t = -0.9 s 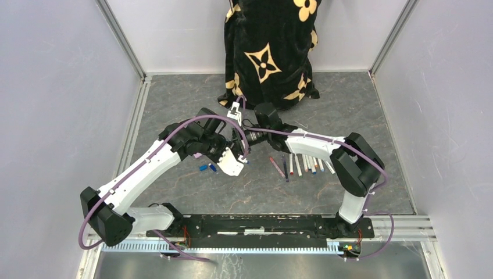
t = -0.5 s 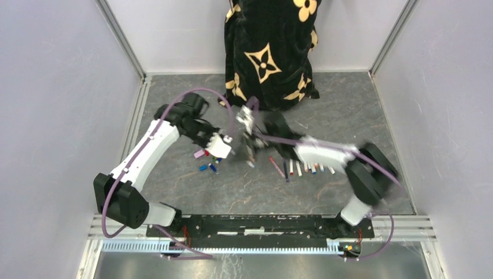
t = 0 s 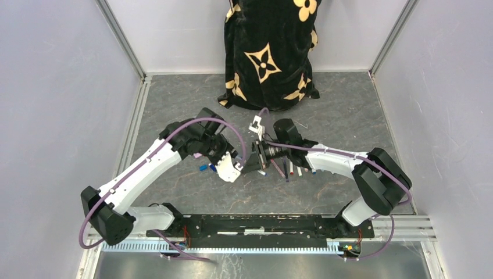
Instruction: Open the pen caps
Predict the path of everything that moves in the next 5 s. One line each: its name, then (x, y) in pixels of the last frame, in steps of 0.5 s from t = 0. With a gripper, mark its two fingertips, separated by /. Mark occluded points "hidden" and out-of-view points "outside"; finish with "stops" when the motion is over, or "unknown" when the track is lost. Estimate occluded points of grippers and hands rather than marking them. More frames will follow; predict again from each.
white pen with blue tip: (253, 167) (242, 160) (250, 166) (258, 171) (272, 163) (285, 154) (286, 159) stops
robot's left gripper: (232, 147)/(227, 152) (234, 152)/(233, 153) (230, 148)/(229, 149) (219, 137)/(219, 138) (223, 139)/(222, 140) (230, 146)/(230, 148) (234, 152)/(234, 155) (237, 145)/(237, 162) (227, 101)/(238, 120) (181, 121)/(199, 127) (184, 131)/(202, 135)
robot's right gripper: (242, 172)/(242, 172) (228, 165)/(228, 165) (224, 162)/(225, 162) (236, 160)/(236, 159) (254, 169)/(254, 169) (282, 153)/(283, 153) (283, 154)/(285, 154) (284, 158)/(289, 157) (283, 143)/(304, 138) (338, 148)/(361, 152) (347, 144)/(369, 151)

